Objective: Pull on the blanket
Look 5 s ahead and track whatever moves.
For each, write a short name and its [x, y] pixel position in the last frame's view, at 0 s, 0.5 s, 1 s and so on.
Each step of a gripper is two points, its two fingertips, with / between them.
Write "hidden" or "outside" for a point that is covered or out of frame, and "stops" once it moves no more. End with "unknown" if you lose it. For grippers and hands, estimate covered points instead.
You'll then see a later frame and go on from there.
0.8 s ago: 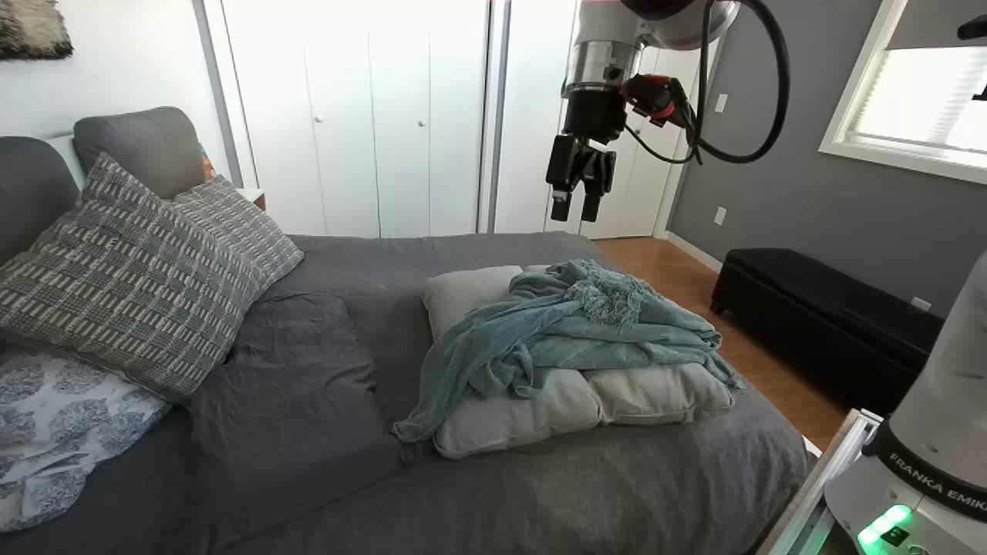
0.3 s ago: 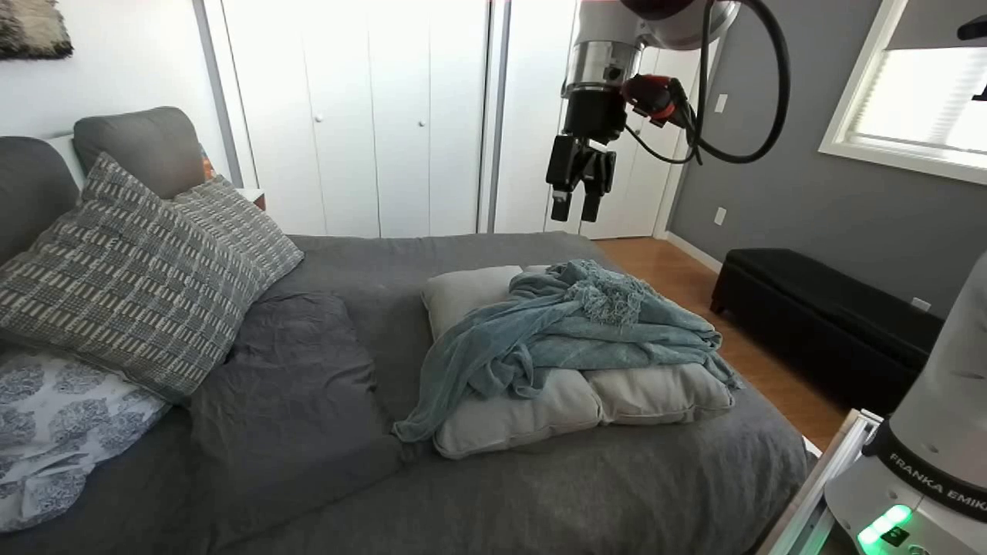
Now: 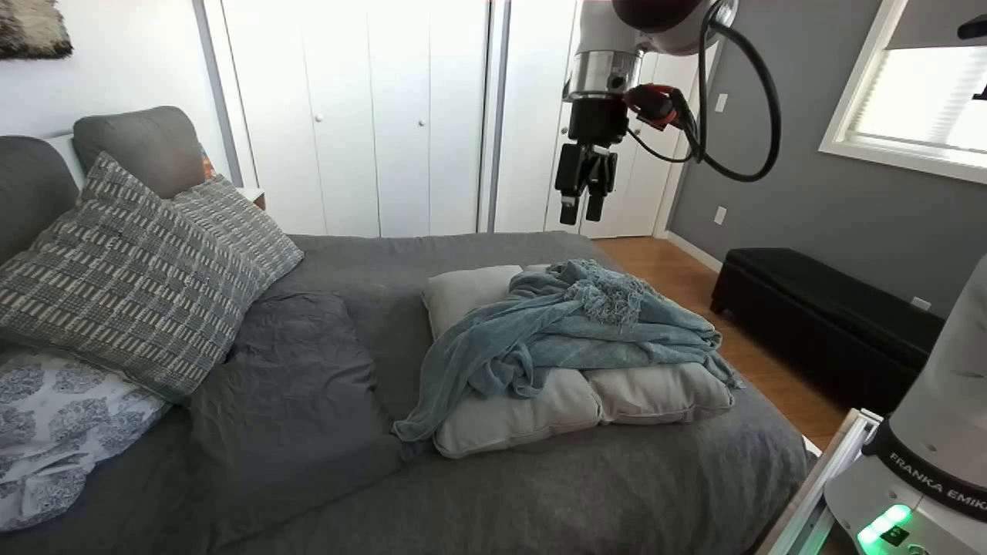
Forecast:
gripper: [593, 220]/[569, 224] [590, 231]/[578, 243] [591, 249]/[581, 265] [615, 259]/[596, 273] [640, 278]/[611, 288] [647, 283]/[615, 291] [651, 284]/[617, 292] [653, 298]/[625, 304] [648, 298]/[637, 300] [657, 284]/[654, 285] [697, 284]/[693, 285]

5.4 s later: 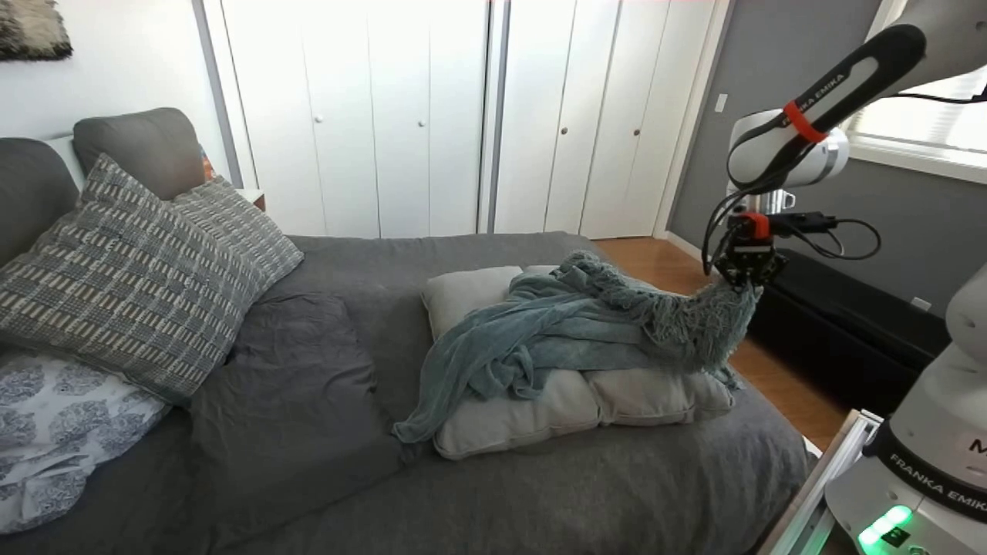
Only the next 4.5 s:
teal fringed blanket: [581, 328] [608, 335] [615, 338] [620, 338] [644, 350] [671, 368] [665, 371] [642, 374] [614, 375] [614, 375]
gripper: [746, 301]/[741, 301] [807, 326]/[801, 325] [817, 331]/[811, 330] [817, 330]/[811, 330] [877, 332]/[871, 331] [959, 344]/[953, 343] [944, 342]/[939, 341] [913, 334]/[892, 327] [820, 317]/[787, 300] [747, 288]/[724, 272]

